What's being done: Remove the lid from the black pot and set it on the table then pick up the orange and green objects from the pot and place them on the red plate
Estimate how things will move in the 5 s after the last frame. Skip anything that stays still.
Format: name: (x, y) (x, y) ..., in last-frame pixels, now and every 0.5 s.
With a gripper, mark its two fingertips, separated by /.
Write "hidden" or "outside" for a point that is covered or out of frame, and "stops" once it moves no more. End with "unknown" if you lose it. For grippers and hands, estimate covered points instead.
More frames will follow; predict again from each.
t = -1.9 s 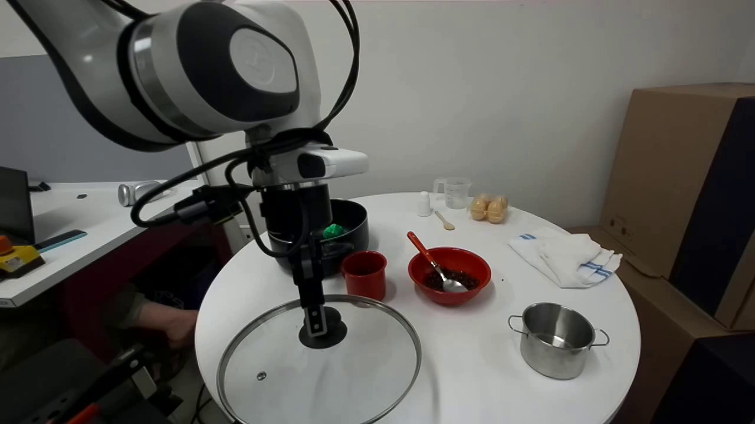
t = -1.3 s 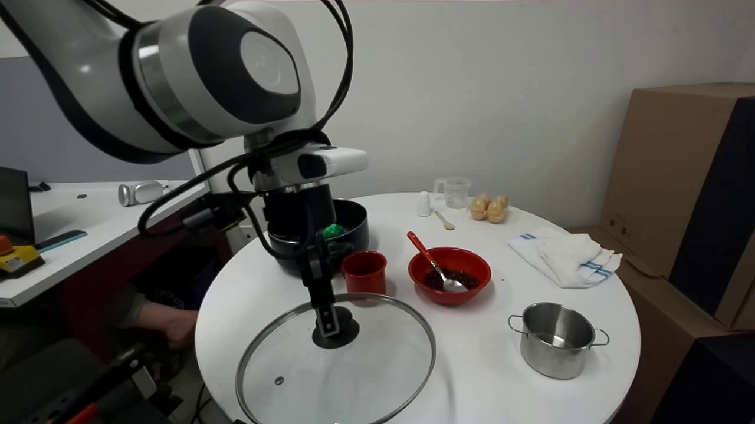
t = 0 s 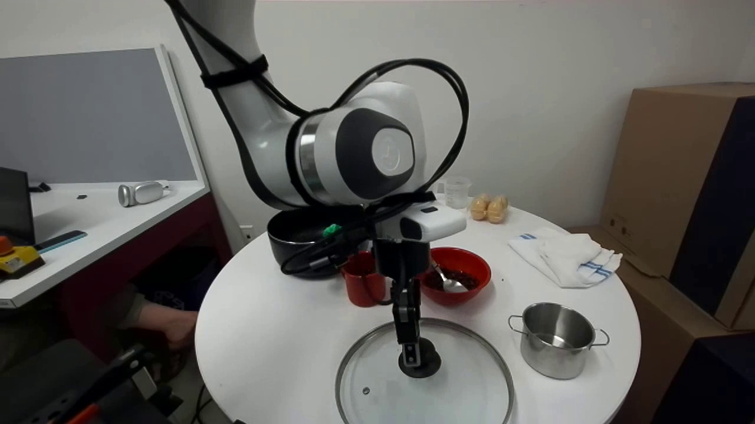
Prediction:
gripper: (413, 364)/(413, 345) (418, 367)/(416, 342) (418, 346)/(411, 311) (453, 235)/(437, 211) (407, 140)/(388, 132) (376, 140)/(357, 133) (390, 185)/(372, 175) (389, 185)/(371, 176) (367, 197)/(349, 189) (353, 210)/(332, 206) (358, 219)/(333, 216)

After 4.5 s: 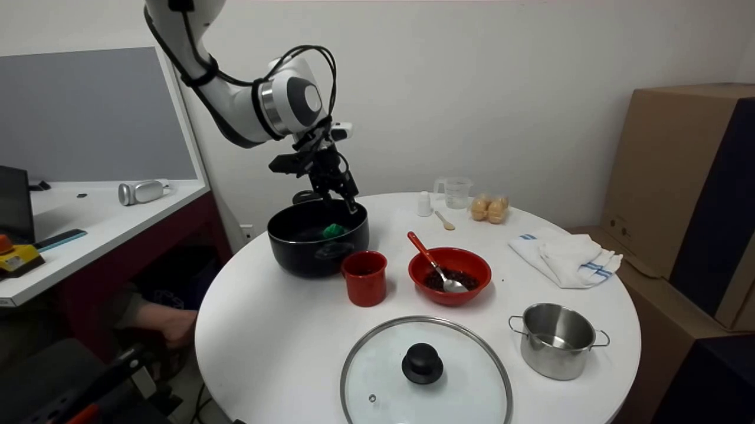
black pot: (319, 237) (319, 237) (321, 237) (324, 237) (327, 235) (333, 231) (336, 232) stops
gripper: (353, 212)/(332, 208) (358, 219)/(333, 217) (366, 230)/(340, 227) (366, 234)/(341, 231) (369, 236)/(344, 234) (373, 241)/(351, 241) (364, 245)/(358, 245) (362, 247)/(353, 247) (365, 240)/(343, 240) (373, 233)/(349, 235) (385, 228)/(364, 231)

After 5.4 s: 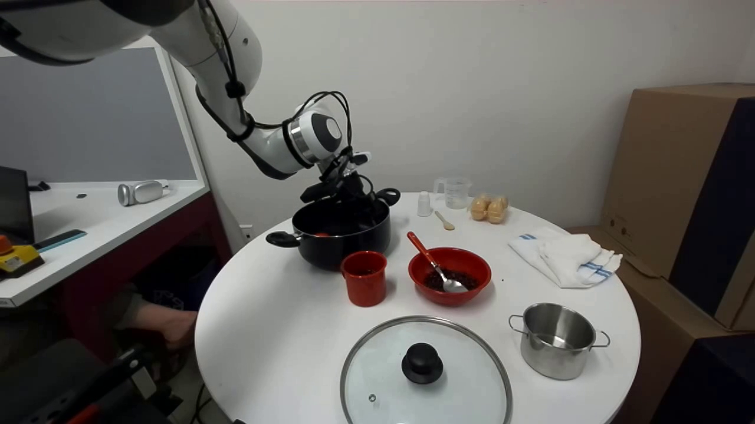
green toy vegetable: hidden hidden (367, 218) (371, 190) (404, 190) (435, 228) (445, 256) (448, 277) (448, 284) stops
gripper: (381, 232)/(360, 235) (375, 236)/(364, 237) (373, 222)/(362, 224) (371, 184)/(361, 185) (408, 185)/(398, 184) (442, 226)/(433, 222) (446, 273)/(438, 267) (447, 284)/(432, 273) (431, 225)/(414, 216) (381, 185)/(362, 179) (350, 212)/(328, 203)

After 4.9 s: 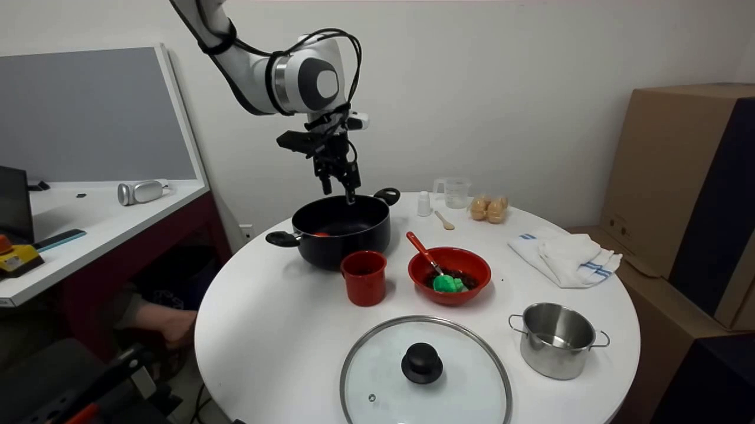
orange toy tomato: (322, 241) (322, 241) (322, 241) hidden hidden hidden hidden hidden hidden (335, 229) (381, 232)
gripper: (352, 204)/(330, 195) (350, 230)/(328, 221) (338, 230)/(316, 222) (334, 230)/(311, 223) (334, 230)/(311, 223) (346, 232)/(323, 225) (345, 237)/(322, 230) (338, 242)/(316, 234) (333, 247)/(318, 242) (344, 226)/(330, 222) (380, 194)/(365, 191)

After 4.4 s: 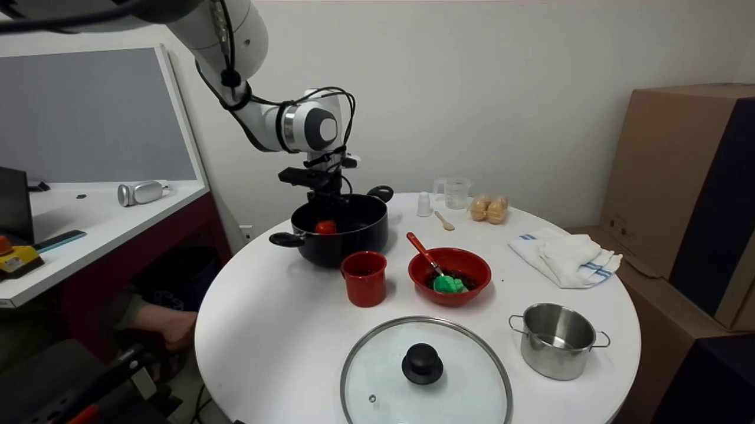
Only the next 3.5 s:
green toy vegetable: (448, 284) (448, 284) (448, 284) (448, 283) (441, 278) (435, 271) (431, 266) (431, 265)
orange toy tomato: (326, 228) (372, 232) (418, 235) (461, 239) (452, 255) (442, 259) (436, 252) (436, 252)
red bowl: (449, 276) (449, 276) (449, 276) (449, 275) (446, 272) (441, 266) (436, 260) (436, 259)
red-handled spoon: (438, 266) (438, 266) (438, 266) (437, 266) (430, 262) (423, 256) (419, 251) (418, 250)
gripper: (339, 235)/(324, 231) (372, 195)/(357, 191) (429, 221)/(416, 216) (478, 248)/(465, 240) (462, 276)/(450, 267) (449, 269)/(432, 258) (441, 245)/(424, 234) (422, 198)/(404, 187)

